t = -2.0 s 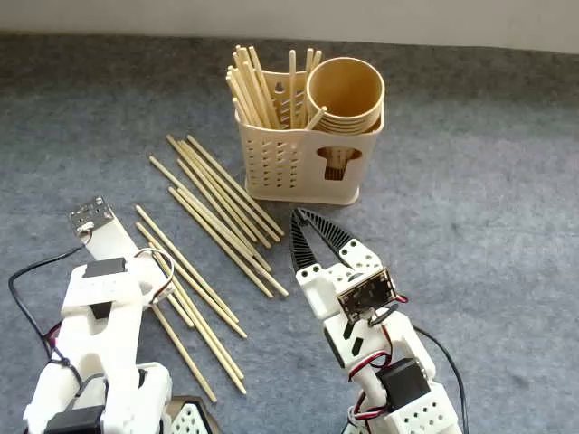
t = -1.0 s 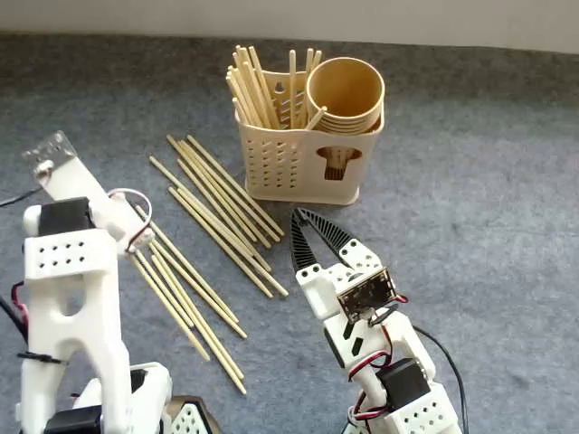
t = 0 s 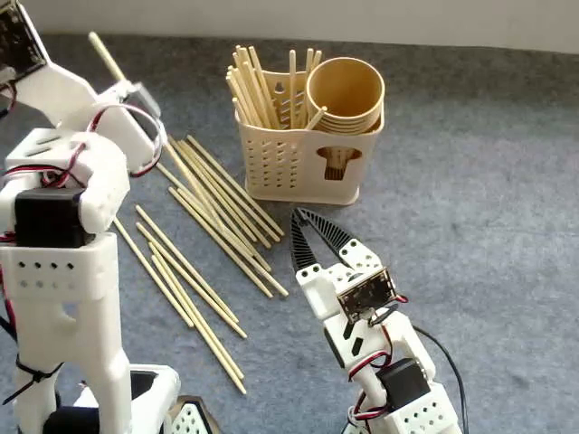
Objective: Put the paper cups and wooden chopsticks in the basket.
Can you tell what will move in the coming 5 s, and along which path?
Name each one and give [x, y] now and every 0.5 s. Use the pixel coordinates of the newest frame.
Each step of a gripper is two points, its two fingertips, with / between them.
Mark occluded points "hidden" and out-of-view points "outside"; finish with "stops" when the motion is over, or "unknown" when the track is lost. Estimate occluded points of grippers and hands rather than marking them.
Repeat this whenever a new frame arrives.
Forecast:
wooden chopstick: [160, 135] [165, 55] [237, 56] [254, 71] [252, 80] [255, 128] stops
left gripper: [128, 91]/[138, 85] [115, 0]/[125, 0] [191, 0]/[202, 0] [228, 21]/[240, 19] [236, 52]/[247, 51] [221, 89]/[250, 90] [173, 139]/[203, 135] [117, 198]/[148, 187] [115, 247]/[143, 236] [115, 261]/[142, 248] [112, 259]/[137, 244]
right gripper: [294, 212]/[299, 209] [294, 212]/[299, 209] [294, 212]/[299, 209] [294, 212]/[299, 209] [294, 212]/[299, 209] [294, 212]/[299, 209] [294, 212]/[299, 209] [294, 212]/[299, 209] [294, 212]/[298, 209] [286, 218]/[291, 215] [269, 232]/[273, 230]

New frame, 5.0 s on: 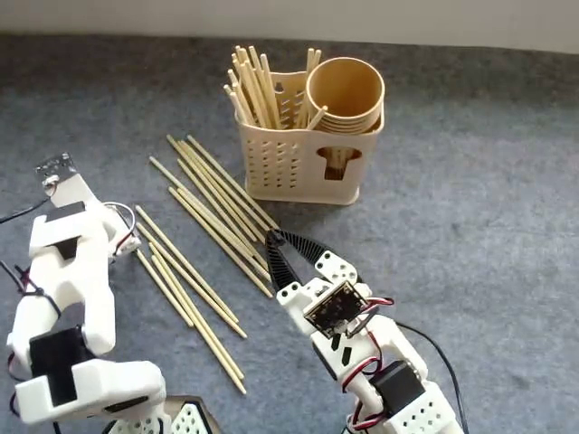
wooden chopstick: [148, 265] [147, 257] [150, 256] [145, 260] [141, 262] [136, 252] [118, 218] [96, 164] [100, 101] [149, 82] [197, 64]
left gripper: [112, 259]/[137, 244] [111, 254]/[135, 242] [119, 253]/[143, 242] [125, 252]/[140, 244] [128, 249]/[136, 245] [122, 239]/[130, 235] [103, 204]/[110, 199] [76, 144]/[85, 139] [75, 79]/[86, 73] [121, 49]/[133, 45] [168, 18]/[179, 17]

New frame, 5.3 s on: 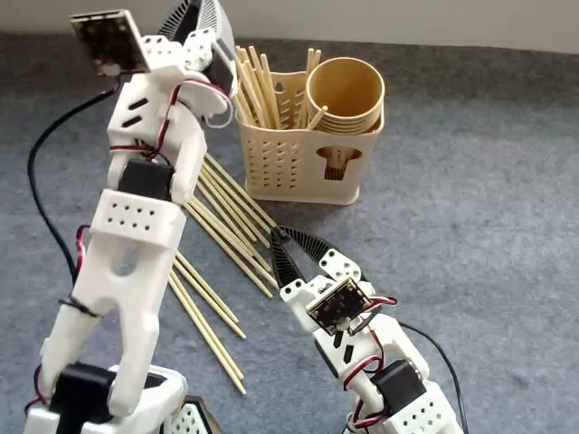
wooden chopstick: [226, 52] [262, 84] [286, 117] stops
left gripper: [195, 0]/[207, 0] [204, 14]/[222, 11] [203, 40]/[216, 38] [162, 112]/[174, 108] [132, 182]/[146, 174] [138, 216]/[154, 206] [143, 250]/[163, 238] [148, 265]/[168, 254] [151, 267]/[171, 261] [155, 269]/[173, 266] [156, 269]/[170, 265]
right gripper: [273, 229]/[278, 226] [273, 229]/[278, 226] [273, 229]/[278, 226] [273, 229]/[278, 226] [275, 228]/[279, 225] [279, 226]/[284, 222] [283, 223]/[288, 220] stops

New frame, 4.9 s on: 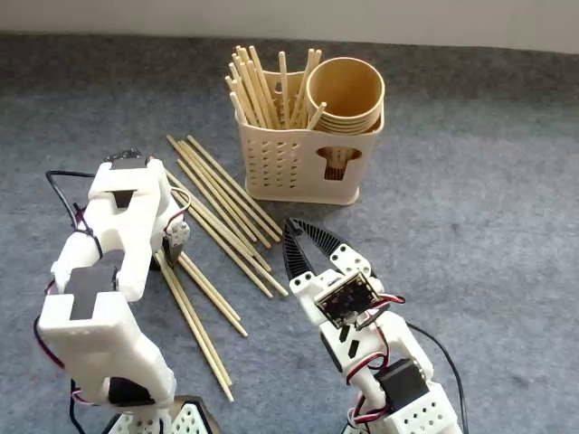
wooden chopstick: [194, 327] [188, 331] [175, 267] [158, 198] [150, 103] [167, 42] [206, 59] [235, 85] [254, 117] [258, 125] [258, 125]
wooden chopstick: [192, 313] [186, 316] [171, 254] [152, 186] [140, 89] [158, 30] [203, 47] [236, 71] [256, 111] [261, 120] [261, 120]
left gripper: [158, 269]/[173, 266] [146, 269]/[158, 263] [132, 217]/[143, 211] [107, 150]/[117, 142] [79, 51]/[91, 40] [102, 7]/[115, 4] [161, 13]/[176, 11] [203, 28]/[220, 25] [197, 28]/[225, 26] [195, 81]/[225, 77] [155, 175]/[182, 161]

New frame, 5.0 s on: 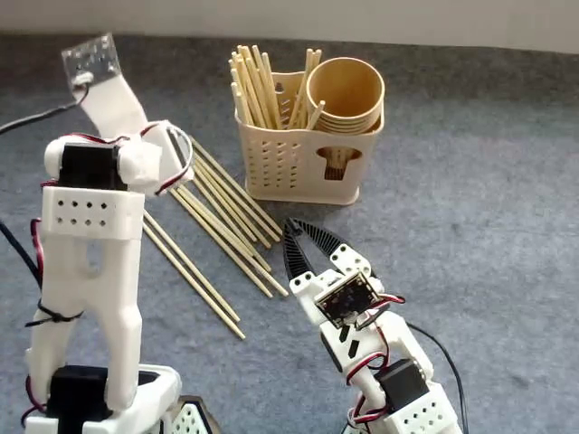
wooden chopstick: [191, 280] [191, 280] [191, 280] [191, 280] [185, 283] [181, 289] [181, 291] [162, 218] [143, 119] [168, 64] [212, 52]
left gripper: [155, 175]/[182, 161] [132, 228]/[156, 214] [143, 252]/[166, 238] [150, 257]/[172, 246] [156, 252]/[168, 247] [155, 256]/[164, 254] [153, 254]/[161, 250] [130, 182]/[140, 175] [103, 87]/[113, 80] [127, 29]/[138, 24] [175, 10]/[188, 7]

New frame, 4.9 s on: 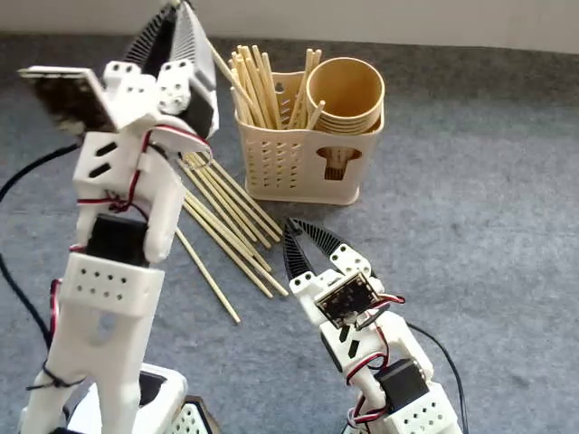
wooden chopstick: [209, 46] [225, 77] [241, 107] [254, 132] stops
left gripper: [174, 5]/[186, 1] [181, 33]/[194, 30] [189, 62]/[203, 59] [192, 96]/[206, 93] [176, 152]/[193, 145] [159, 207]/[179, 197] [158, 229]/[177, 221] [164, 227]/[179, 223] stops

